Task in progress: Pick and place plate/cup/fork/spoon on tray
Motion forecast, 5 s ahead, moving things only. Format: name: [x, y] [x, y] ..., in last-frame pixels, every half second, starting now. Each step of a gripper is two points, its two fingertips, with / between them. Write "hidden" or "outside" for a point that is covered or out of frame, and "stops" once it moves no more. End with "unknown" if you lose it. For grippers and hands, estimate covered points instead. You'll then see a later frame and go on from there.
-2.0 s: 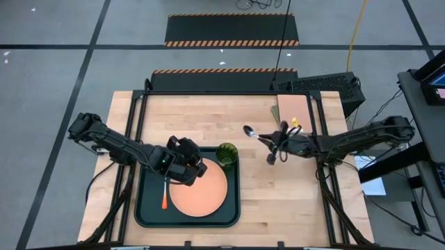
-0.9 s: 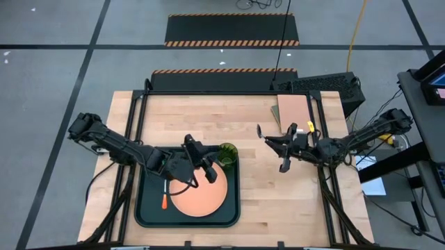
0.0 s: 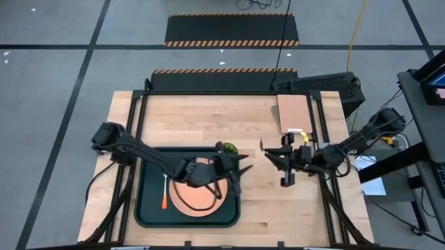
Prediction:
spoon with yellow-orange handle: [266, 153] [263, 161] [260, 166] [259, 167] [258, 169] [252, 173] [251, 170] [251, 170] [259, 183] [262, 192] [256, 194]
robot's left gripper: [249, 156]/[253, 165] [263, 161]/[267, 176] [271, 166]/[272, 178] [271, 170]/[271, 174] [261, 172]/[261, 175] [255, 175]/[255, 176] [254, 172]/[254, 173] [253, 173]/[253, 175] [250, 180]/[251, 192] [257, 190]/[256, 202] [259, 199]/[256, 210]
robot's right gripper: [266, 153]/[266, 151] [262, 163]/[262, 161] [261, 167]/[260, 165] [260, 167]/[260, 165] [259, 170]/[258, 164] [255, 169]/[253, 159] [249, 173]/[247, 164] [246, 167]/[246, 166] [258, 186]/[258, 186] [261, 201]/[261, 201] [254, 202]/[253, 202]

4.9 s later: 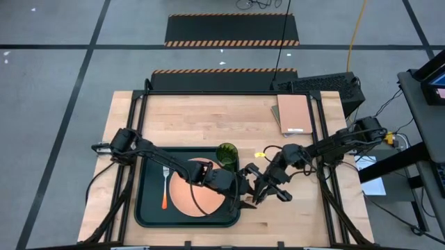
spoon with yellow-orange handle: [256, 194] [255, 194] [252, 193] [241, 195] [226, 201] [199, 202] [167, 193] [154, 188] stops
robot's left gripper: [260, 197]/[257, 208] [259, 201]/[257, 206] [254, 201]/[252, 205] [241, 198]/[241, 202] [224, 204]/[225, 208] [198, 217]/[199, 220] [154, 207]/[157, 208] [146, 202]/[149, 202] [149, 198]/[154, 199] stops
robot's right gripper: [254, 202]/[253, 202] [255, 202]/[254, 202] [256, 202]/[254, 201] [252, 193]/[246, 185] [251, 176]/[249, 166] stops

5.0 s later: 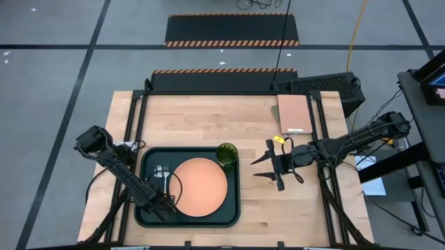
robot's left gripper: [150, 200]/[155, 201] [158, 187]/[168, 190] [177, 159]/[182, 163] [196, 149]/[198, 154] [194, 143]/[194, 148] [186, 136]/[186, 141] stops
robot's right gripper: [253, 173]/[251, 163] [253, 173]/[251, 164] [253, 171]/[251, 162] [253, 161]/[252, 154] [258, 148]/[258, 148] [262, 141]/[262, 141] [267, 137]/[267, 137] [271, 134]/[271, 134] [275, 135]/[275, 135] [274, 144]/[274, 144] [278, 154]/[278, 154]

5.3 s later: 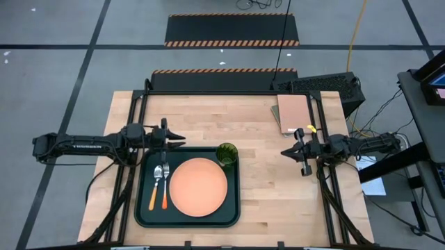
robot's left gripper: [186, 139]/[186, 143] [186, 139]/[186, 143] [186, 138]/[186, 142] [185, 140]/[184, 145] [184, 142]/[184, 142] [184, 145]/[184, 145] [182, 149]/[182, 149] [178, 148]/[178, 148] [178, 148]/[178, 148] [175, 145]/[175, 146] [175, 142]/[175, 143]

